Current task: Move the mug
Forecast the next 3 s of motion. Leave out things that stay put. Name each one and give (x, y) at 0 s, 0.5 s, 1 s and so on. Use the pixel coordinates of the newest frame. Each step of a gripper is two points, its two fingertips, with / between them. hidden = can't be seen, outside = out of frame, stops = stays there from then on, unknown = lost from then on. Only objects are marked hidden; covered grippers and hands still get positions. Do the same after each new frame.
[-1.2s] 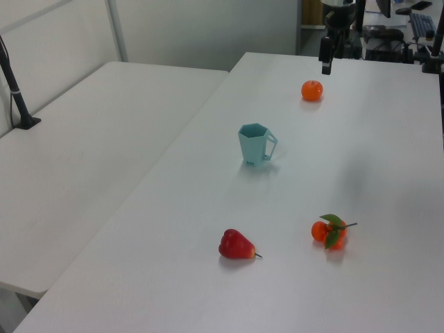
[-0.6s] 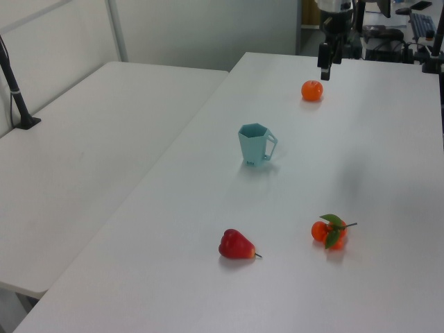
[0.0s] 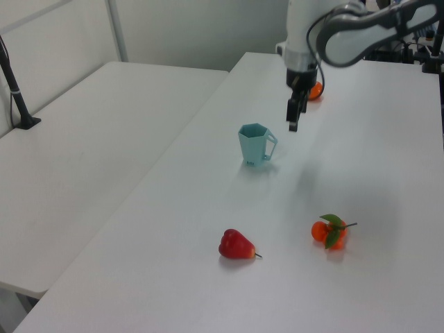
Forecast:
light blue hexagonal mug: (256, 144) (256, 144) (256, 144) (257, 141) (273, 135) (308, 133) (310, 133)
gripper: (302, 113)/(293, 130) (285, 129)/(277, 145) (278, 141)/(272, 151) (275, 145)/(273, 150) (291, 134)/(288, 138) (329, 135)/(326, 139) (340, 125)/(330, 139)

